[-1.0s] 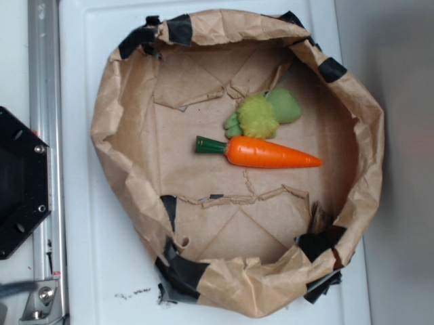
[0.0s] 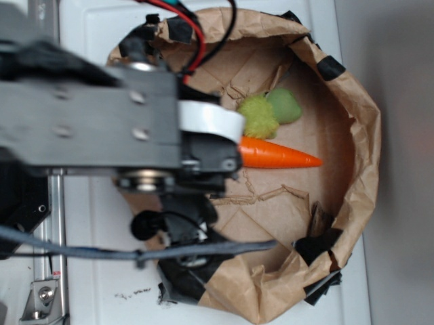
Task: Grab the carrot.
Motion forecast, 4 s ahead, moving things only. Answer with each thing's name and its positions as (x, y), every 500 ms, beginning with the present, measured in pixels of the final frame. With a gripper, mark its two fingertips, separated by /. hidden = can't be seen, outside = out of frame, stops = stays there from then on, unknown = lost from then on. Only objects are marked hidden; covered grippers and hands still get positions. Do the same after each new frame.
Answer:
orange toy carrot: (258, 152) (258, 152) (258, 152) (258, 152) (258, 152) hidden hidden (273, 162) (256, 148)
green plush toy: (263, 114) (263, 114) (263, 114) (263, 114) hidden (274, 112) (296, 112) (296, 111) (290, 94)
black robot gripper: (190, 234)/(149, 61) (204, 219)/(177, 63) (219, 205)/(204, 66) (232, 195)/(228, 72) (242, 205)/(239, 95) (256, 211)/(253, 115) (275, 205)/(271, 122) (272, 189)/(267, 140) (252, 170)/(245, 130)

